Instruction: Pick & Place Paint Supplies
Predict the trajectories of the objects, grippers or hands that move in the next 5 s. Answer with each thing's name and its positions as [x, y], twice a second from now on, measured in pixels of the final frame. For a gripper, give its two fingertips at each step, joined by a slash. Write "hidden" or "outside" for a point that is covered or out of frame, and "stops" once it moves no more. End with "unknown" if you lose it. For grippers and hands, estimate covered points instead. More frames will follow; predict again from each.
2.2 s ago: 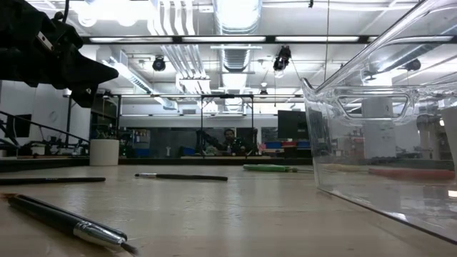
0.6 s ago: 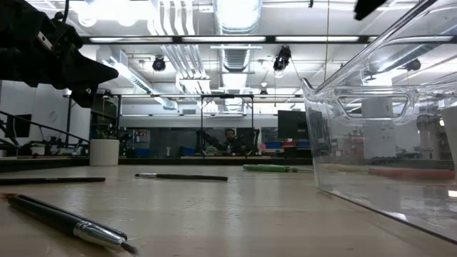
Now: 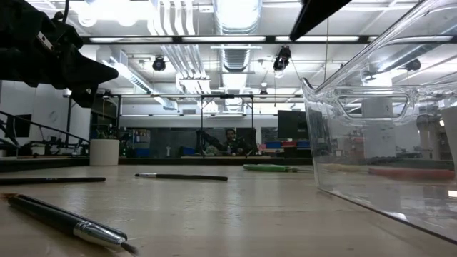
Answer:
robot's left gripper: [117, 74]/[117, 74] [117, 74]/[117, 74] [117, 74]/[117, 74] [117, 74]/[117, 74] [117, 74]/[117, 74] [117, 74]/[117, 74] [117, 74]/[117, 74] [114, 73]/[114, 73] [109, 67]/[109, 67] [110, 77]/[110, 77] [34, 51]/[38, 49]
robot's right gripper: [293, 39]/[289, 41] [256, 20]/[250, 27] [278, 28]/[277, 36] [284, 36]/[282, 43] [280, 46]/[278, 53] stops

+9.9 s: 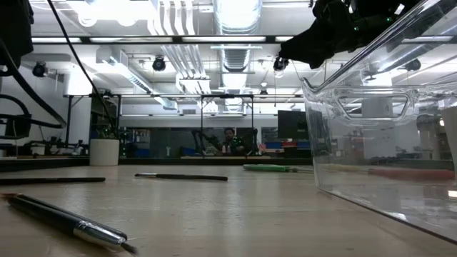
teal paint bottle with white cap: hidden hidden hidden hidden hidden hidden hidden hidden [4, 126] [34, 131] [100, 146]
robot's left gripper: outside outside outside outside outside outside outside outside outside [62, 133]/[80, 121] [103, 143]/[121, 134]

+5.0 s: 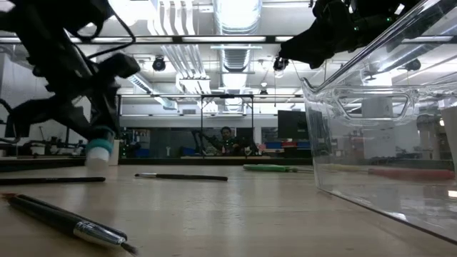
teal paint bottle with white cap: [100, 146] [119, 152] [130, 152] [139, 144] [150, 146] [162, 157] [175, 162] [173, 163] [167, 163] stops
robot's left gripper: [103, 143]/[121, 134] [118, 161]/[135, 149] [122, 159]/[135, 148] [137, 141]/[149, 131] [141, 140]/[153, 130] [157, 167]/[170, 155] [165, 169]/[181, 155] [169, 147]/[188, 128] [173, 110]/[175, 115] [177, 111]/[164, 128] [190, 114]/[175, 131]

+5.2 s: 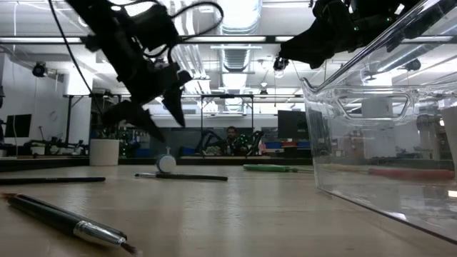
teal paint bottle with white cap: [166, 163] [165, 163] [176, 163] [166, 163] [171, 163] [172, 163] [169, 163] [170, 163] [171, 163] [166, 163] [166, 163]
robot's left gripper: [184, 126]/[164, 141] [185, 129]/[163, 142] [180, 138]/[152, 150] [197, 128]/[171, 143] [180, 138]/[150, 152] [189, 138]/[162, 152] [189, 139]/[161, 154] [187, 140]/[160, 154] [184, 143]/[156, 156] [184, 160]/[155, 171] [179, 162]/[161, 170]

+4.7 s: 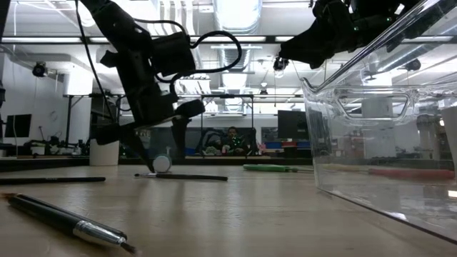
teal paint bottle with white cap: [162, 163] [169, 163] [171, 162] [173, 161] [194, 149] [216, 132] [238, 104] [250, 80] [257, 66] [272, 92] [281, 114]
robot's left gripper: [183, 160]/[155, 171] [178, 163]/[164, 169] [180, 162]/[165, 169] [182, 161]/[168, 167] [206, 146]/[196, 154] [231, 120]/[228, 126] [246, 92]/[249, 90] [254, 67]/[258, 62] [258, 54]/[262, 48] [271, 79]/[276, 72] [288, 110]/[294, 104]

